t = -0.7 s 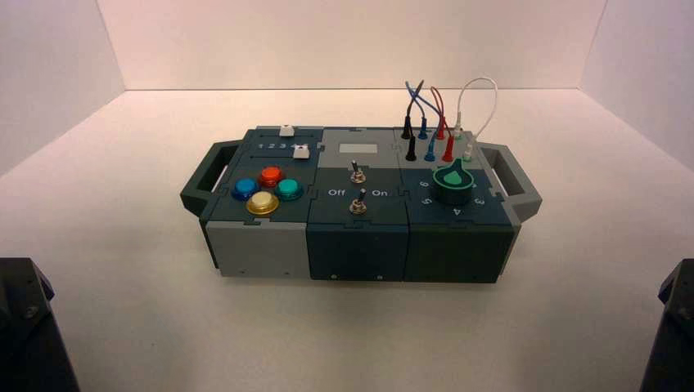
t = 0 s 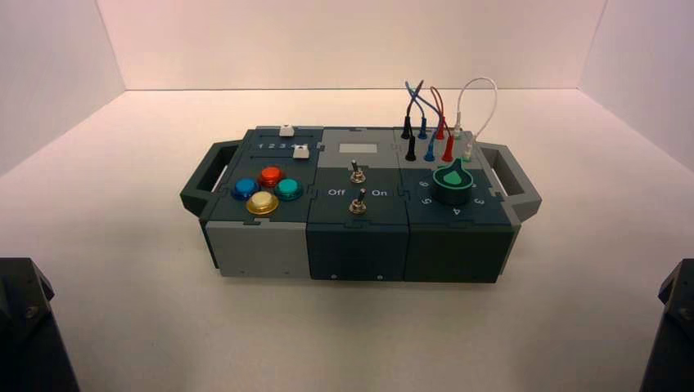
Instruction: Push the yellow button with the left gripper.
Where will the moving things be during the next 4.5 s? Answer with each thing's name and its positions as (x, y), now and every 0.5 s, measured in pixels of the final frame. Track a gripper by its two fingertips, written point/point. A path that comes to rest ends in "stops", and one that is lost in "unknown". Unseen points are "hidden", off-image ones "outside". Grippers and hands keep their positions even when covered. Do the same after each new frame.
robot's left gripper: outside outside outside (207, 9)/(208, 9) (244, 85)/(244, 85) (255, 141)/(255, 141) (260, 172)/(260, 172) (265, 190)/(265, 190) (279, 203)/(279, 203) (261, 134)/(261, 134)
robot's right gripper: outside outside outside outside (473, 1)/(473, 1) (472, 16)/(472, 16) (472, 18)/(472, 18) (473, 19)/(473, 19) (477, 18)/(477, 18) (485, 11)/(485, 11)

